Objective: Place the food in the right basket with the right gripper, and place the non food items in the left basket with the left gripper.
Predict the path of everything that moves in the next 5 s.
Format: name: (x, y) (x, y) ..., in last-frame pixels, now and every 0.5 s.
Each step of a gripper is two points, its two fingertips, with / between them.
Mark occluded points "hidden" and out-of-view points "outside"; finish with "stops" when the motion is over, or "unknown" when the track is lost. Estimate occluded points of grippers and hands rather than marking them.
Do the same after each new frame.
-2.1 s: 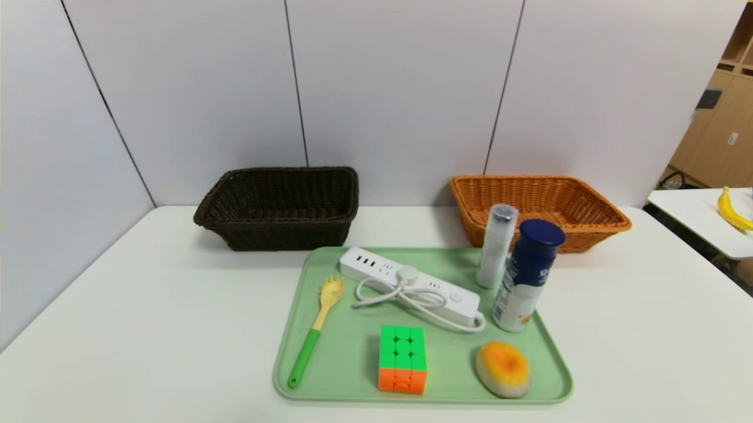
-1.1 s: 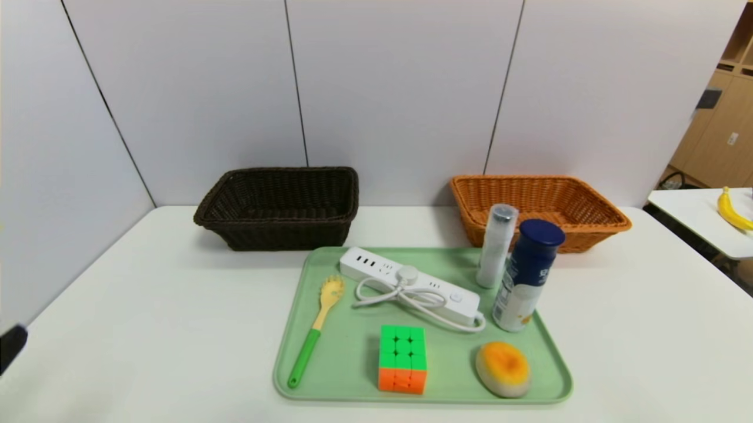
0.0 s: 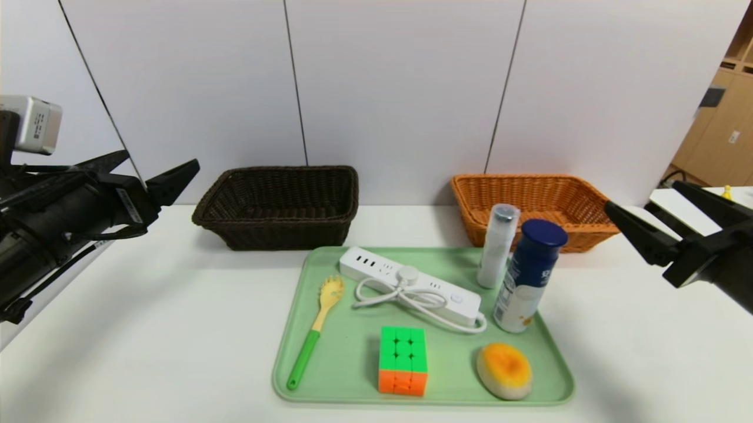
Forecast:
blue and white drink bottle: (527, 275) (527, 275) (527, 275) (527, 275) (527, 275) (547, 254) (581, 219) (658, 128) (617, 138) (575, 151) (560, 172)
robot's left gripper: (130, 162)/(192, 167) (134, 167)/(196, 173) (136, 168)/(197, 173) (135, 167)/(196, 172) (135, 167)/(196, 172) (134, 166)/(195, 171) (135, 165)/(196, 171) (138, 166)/(198, 172) (143, 170)/(203, 175) (149, 175)/(207, 180) (152, 177)/(209, 182)
robot's right gripper: (611, 215)/(673, 196) (576, 291)/(628, 261) (528, 300)/(573, 268) (498, 293)/(540, 264) (504, 287)/(527, 272) (510, 285)/(529, 272) (549, 226)/(571, 215) (626, 134)/(655, 130) (592, 148)/(616, 145) (557, 157)/(577, 155) (546, 179)/(565, 177)

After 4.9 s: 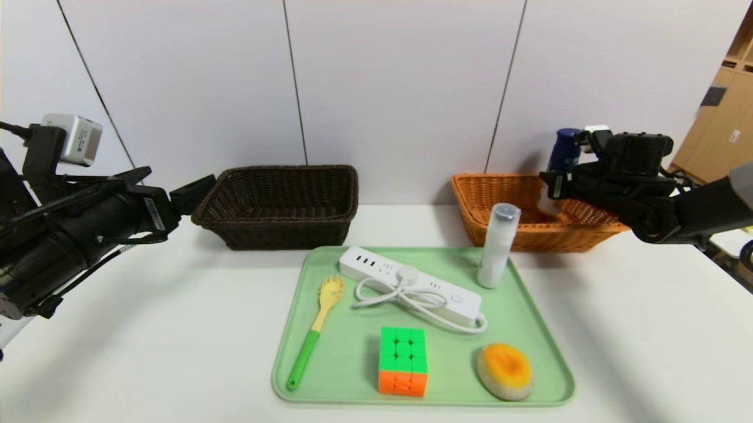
robot's right gripper: (547, 175)/(566, 174) (546, 181)/(565, 179) (548, 182)/(567, 180) (548, 181)/(571, 179) (544, 187)/(580, 183) (553, 199)/(597, 195) (571, 186)/(623, 180) (559, 209)/(614, 196) (558, 263)/(611, 239) (519, 263)/(573, 244) (484, 244)/(538, 229)

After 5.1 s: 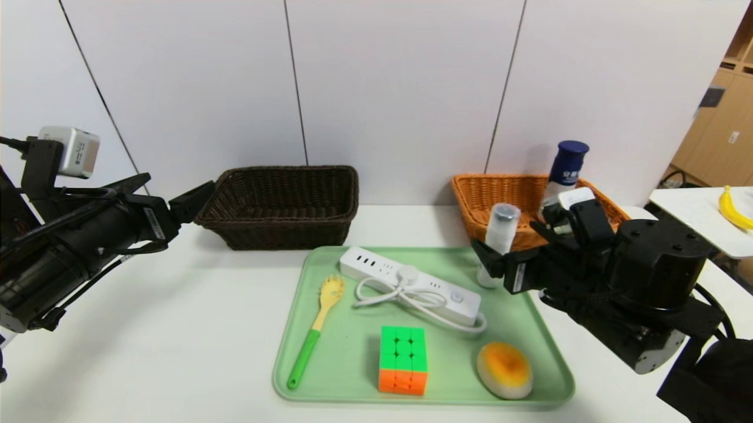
slim white bottle: (497, 246) (497, 246) (497, 246) (497, 246) (497, 246) (497, 246) (499, 245) (482, 217) (462, 186) (439, 156) (375, 154)
robot's left gripper: (151, 183)/(208, 188) (151, 185)/(208, 190) (152, 188)/(209, 193) (152, 188)/(209, 193) (152, 188)/(209, 193) (152, 189)/(209, 194) (152, 190)/(209, 194) (152, 191)/(209, 195) (148, 191)/(206, 195) (128, 189)/(192, 194) (123, 176)/(187, 180)
robot's right gripper: (481, 243)/(535, 228) (474, 243)/(527, 230) (478, 232)/(531, 220) (477, 235)/(530, 224) (477, 231)/(530, 220) (484, 227)/(523, 219) (493, 226)/(512, 222) (495, 219)/(515, 214) (487, 178)/(508, 172) (429, 126)/(451, 120) (346, 87)/(369, 81)

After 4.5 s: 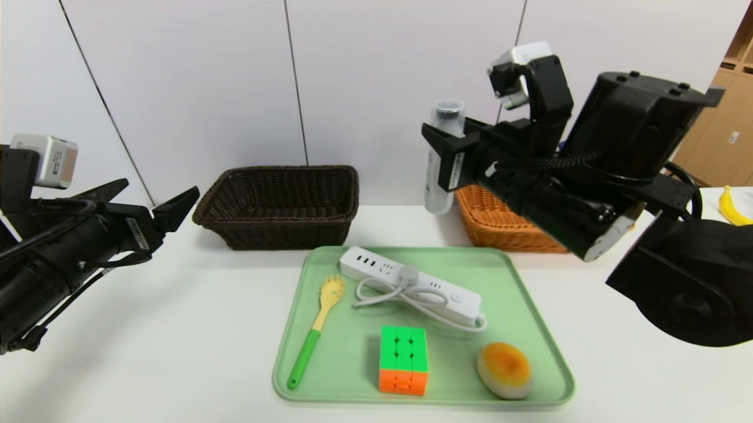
slim white bottle: (444, 156) (379, 155) (315, 153) (319, 180) (326, 190) (329, 197) (312, 196) (284, 215) stops
robot's left gripper: (130, 189)/(193, 194) (123, 176)/(187, 180) (132, 181)/(194, 186) (141, 187)/(203, 192) (142, 190)/(203, 195) (143, 190)/(204, 195) (148, 191)/(209, 197) (153, 193)/(213, 199) (155, 197)/(215, 203) stops
robot's right gripper: (434, 130)/(456, 123) (351, 88)/(374, 82) (300, 125)/(320, 119) (302, 164)/(320, 156) (319, 169)/(335, 162) (321, 171)/(343, 160) (316, 166)/(351, 149) (353, 107)/(398, 87) (409, 88)/(460, 65) (465, 130)/(523, 113) (503, 203)/(563, 183)

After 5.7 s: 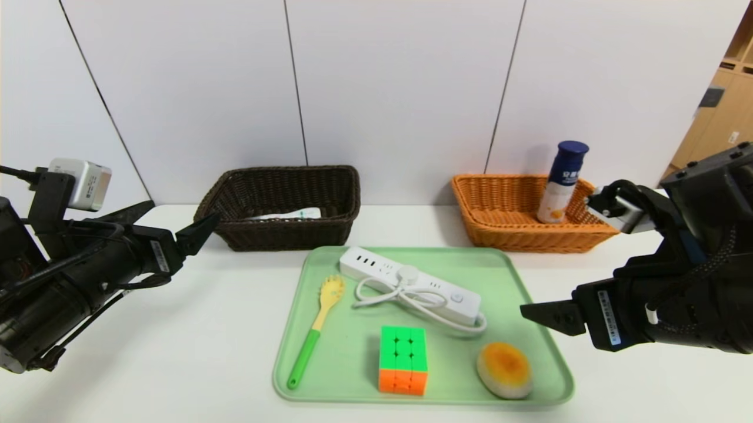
golden bread bun: (504, 369) (504, 369) (504, 369) (504, 369) (504, 369) (505, 369) (509, 364) (512, 327) (510, 240) (518, 185) (512, 185)
robot's right gripper: (533, 310)/(594, 292) (491, 334)/(552, 317) (482, 379)/(544, 357) (492, 393)/(554, 369) (473, 374)/(533, 354) (475, 377)/(535, 356) (496, 372)/(522, 362) (515, 339)/(517, 338) (512, 233)/(514, 232) (524, 181)/(526, 181) (511, 187)/(513, 187)

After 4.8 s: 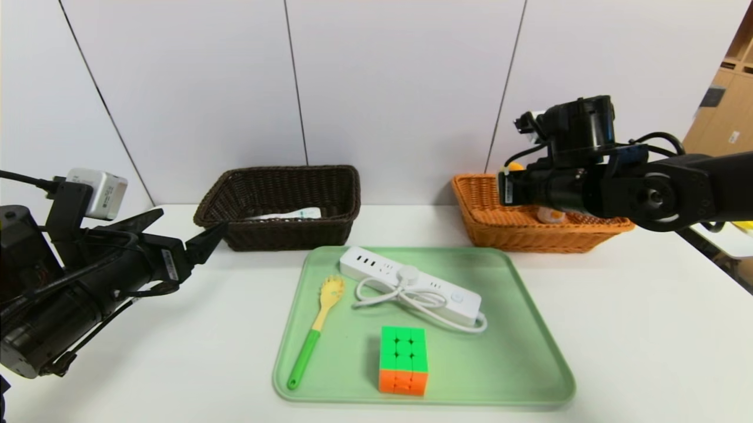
golden bread bun: (515, 182) (507, 189) (509, 209) stops
robot's left gripper: (164, 218)/(223, 227) (165, 218)/(223, 227) (165, 217)/(223, 225) (164, 219)/(223, 227) (164, 220)/(222, 228) (161, 224)/(220, 232) (154, 232)/(214, 239) (151, 239)/(212, 246) (148, 238)/(210, 246) (160, 237)/(220, 247) (161, 233)/(221, 242)
robot's right gripper: (517, 183)/(519, 183) (508, 189)/(513, 188) (495, 191)/(526, 189) (491, 185)/(534, 182) (496, 204)/(549, 197) (519, 265)/(580, 254) (568, 248)/(636, 242) (532, 256)/(589, 227) (467, 250)/(518, 216) (439, 276)/(482, 237) (445, 246)/(492, 213)

